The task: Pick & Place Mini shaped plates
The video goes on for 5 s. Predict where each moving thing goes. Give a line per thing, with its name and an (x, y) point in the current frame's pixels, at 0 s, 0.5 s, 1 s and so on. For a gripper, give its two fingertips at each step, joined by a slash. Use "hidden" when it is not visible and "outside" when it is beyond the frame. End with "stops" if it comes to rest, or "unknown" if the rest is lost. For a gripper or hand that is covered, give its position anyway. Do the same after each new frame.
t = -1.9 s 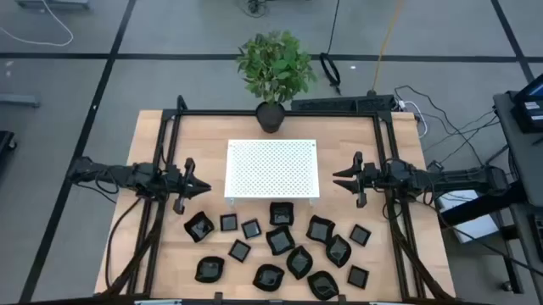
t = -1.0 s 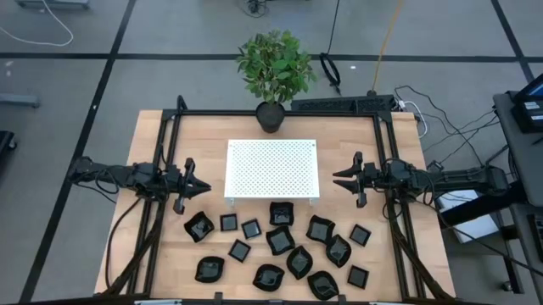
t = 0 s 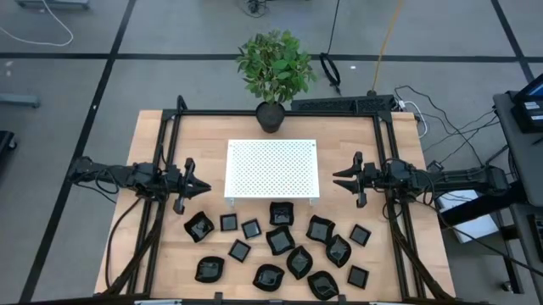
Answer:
robot's right gripper: (332, 183)/(332, 178) (332, 183)/(332, 178) (332, 183)/(332, 178) (332, 183)/(332, 178) (333, 182)/(332, 177) (334, 179)/(334, 175) (333, 189)/(332, 184) (353, 217)/(358, 205) (361, 226)/(366, 215) (361, 229)/(366, 219) (361, 230)/(365, 220)

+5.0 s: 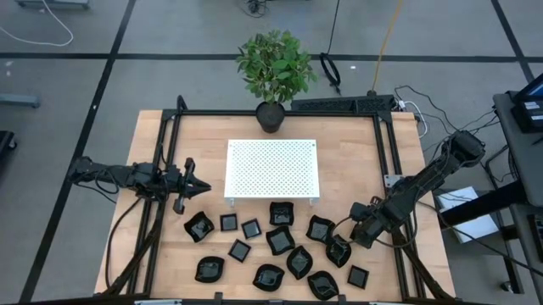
small black square plate: (360, 236) (360, 236) (359, 235) (359, 235) (346, 223) (326, 203) (312, 176) (307, 151) stops
robot's right gripper: (361, 230)/(365, 220) (362, 227)/(364, 223) (363, 227)/(364, 227) (361, 229)/(362, 229) (355, 227)/(355, 227) (329, 205)/(329, 205) (313, 162)/(313, 162) (309, 141)/(309, 141) (307, 144)/(307, 144) (308, 141)/(310, 139) (321, 166)/(323, 158)

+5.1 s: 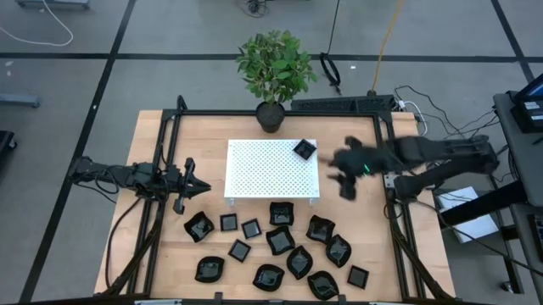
small black square plate: (358, 277) (358, 277) (358, 277) (358, 277) (358, 277) (361, 264) (361, 264) (361, 265) (362, 263) (361, 259) (359, 256)
robot's right gripper: (328, 178)/(330, 168) (357, 227)/(358, 218) (362, 260)/(364, 251) (359, 269)/(361, 260) (358, 270)/(360, 261) (362, 256)/(364, 247) (362, 256)/(363, 250) (361, 255)/(361, 254) (363, 254)/(363, 253) (360, 243)/(360, 243) (359, 251)/(360, 243)

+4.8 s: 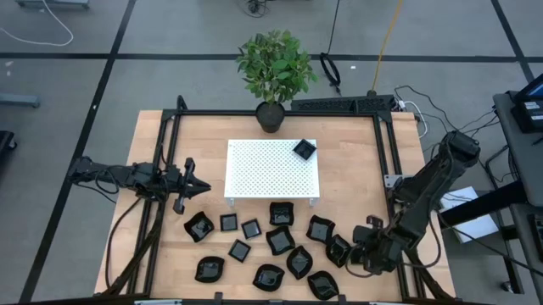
small black square plate: (360, 256) (359, 255) (358, 253) (356, 251) (349, 242) (327, 209) (310, 170) (308, 159) (305, 147) stops
robot's right gripper: (359, 255)/(360, 248) (359, 251)/(360, 243) (359, 248)/(359, 243) (359, 246)/(359, 246) (351, 238)/(351, 238) (326, 206)/(326, 206) (313, 152)/(313, 152) (310, 138)/(310, 138) stops

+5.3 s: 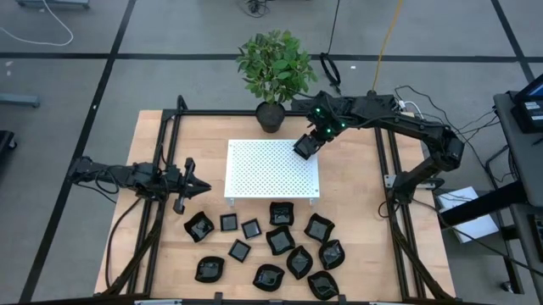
robot's left gripper: (211, 187)/(210, 189) (211, 187)/(210, 189) (211, 187)/(210, 189) (211, 187)/(210, 189) (211, 187)/(210, 189) (211, 186)/(211, 188) (210, 182)/(209, 184) (211, 198)/(213, 207) (224, 214)/(226, 222) stops
robot's right gripper: (310, 141)/(310, 141) (310, 142)/(310, 142) (308, 142)/(311, 140) (313, 146)/(315, 142) (321, 185)/(320, 179) (327, 195)/(325, 190) stops

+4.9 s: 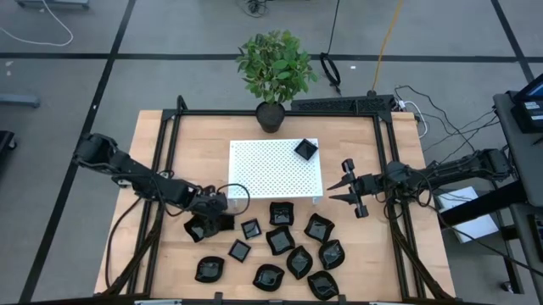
small black square plate: (226, 222) (227, 223) (227, 230) (238, 219) (275, 171) (292, 151) (295, 149) (298, 147) (303, 142) (308, 135) (311, 130)
robot's left gripper: (223, 214)/(223, 220) (223, 218)/(223, 219) (223, 224)/(223, 225) (237, 209)/(237, 209) (264, 153)/(264, 153) (290, 138)/(290, 138) (291, 138)/(291, 139) (292, 141)/(292, 141) (289, 143)/(294, 161) (264, 142)/(270, 163) (260, 143)/(266, 163)
robot's right gripper: (329, 195)/(327, 190) (329, 196)/(327, 190) (329, 195)/(327, 189) (330, 186)/(329, 180) (321, 166)/(324, 156) (304, 153)/(309, 144) (306, 146)/(310, 139) (306, 144)/(306, 142) (306, 143)/(306, 143) (301, 132)/(301, 132) (315, 139)/(315, 139)

